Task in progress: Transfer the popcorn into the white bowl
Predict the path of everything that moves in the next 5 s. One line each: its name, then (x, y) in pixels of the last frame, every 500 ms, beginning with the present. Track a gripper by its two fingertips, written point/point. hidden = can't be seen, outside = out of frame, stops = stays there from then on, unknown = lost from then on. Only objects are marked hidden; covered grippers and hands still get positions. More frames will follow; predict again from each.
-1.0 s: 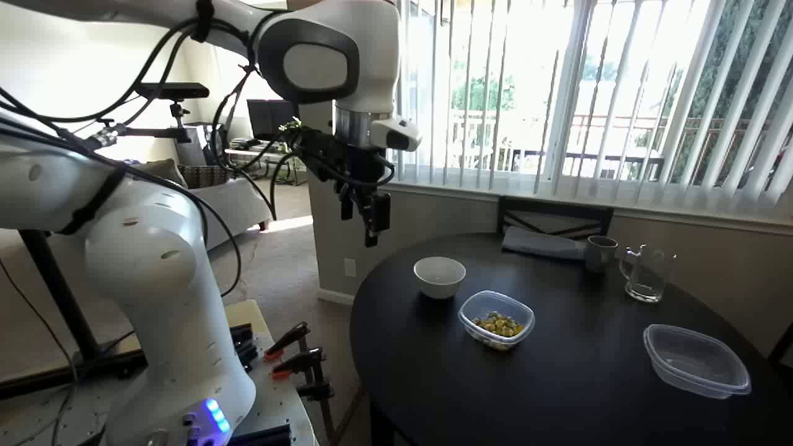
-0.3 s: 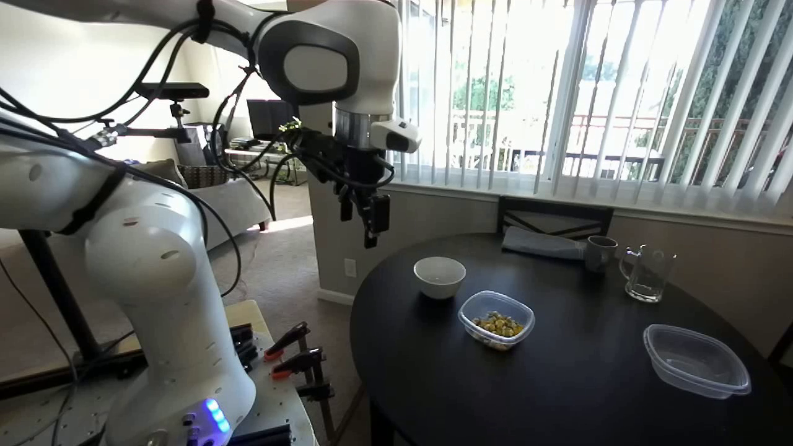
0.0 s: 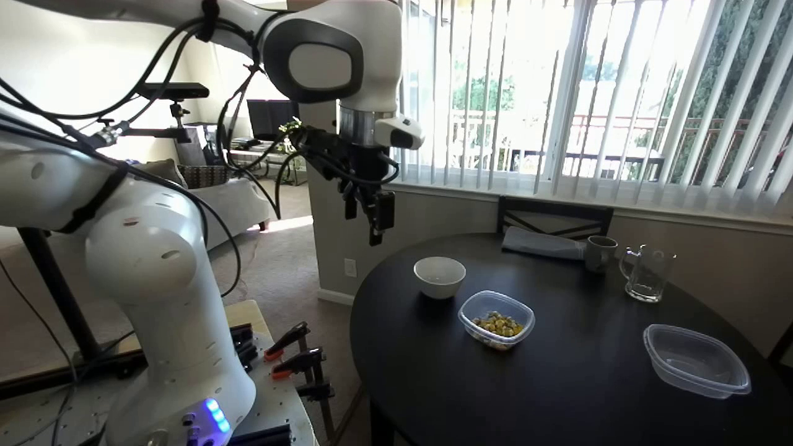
clear plastic container: (497, 320) (497, 320) (497, 320) (497, 320) (497, 320) (497, 320) (497, 320) (497, 320) (498, 320) (500, 314) (494, 300)
yellow popcorn: (498, 328) (498, 328) (498, 328) (498, 328) (498, 328) (498, 328) (498, 328) (498, 328) (499, 328) (501, 322) (494, 309)
gripper: (374, 244)/(352, 221) (423, 249)/(396, 234) (455, 263)/(426, 252) (473, 271)/(444, 259) (473, 272)/(444, 259) (479, 295)/(452, 282) (486, 306)/(460, 293) (484, 314)/(461, 301) (477, 314)/(466, 308) (476, 304)/(473, 303) (474, 285)/(473, 284)

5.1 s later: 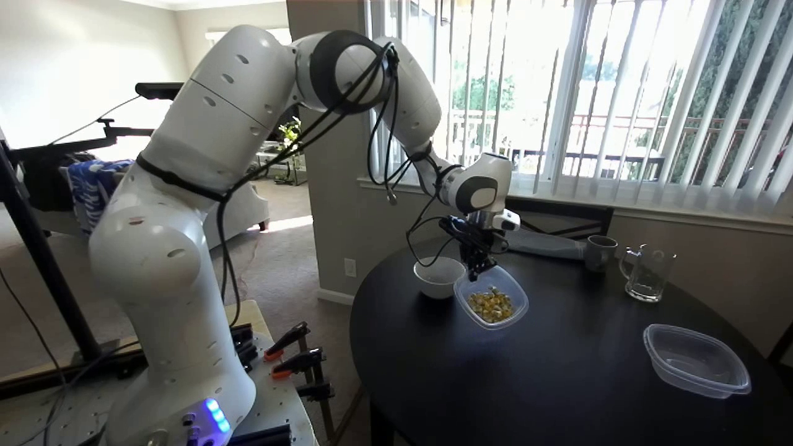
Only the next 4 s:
clear plastic container: (491, 296) (470, 280) (449, 261) (439, 245) (428, 235) (422, 224) (433, 214) stops
yellow popcorn: (491, 305) (469, 289) (449, 270) (439, 253) (428, 242) (423, 234) (439, 248) (437, 278) (437, 278)
gripper: (472, 281)/(471, 280) (454, 265)/(453, 263) (433, 242)/(431, 241) (422, 228)/(421, 227) (410, 218)/(409, 217) (407, 203)/(406, 201) (429, 189)/(428, 188) stops

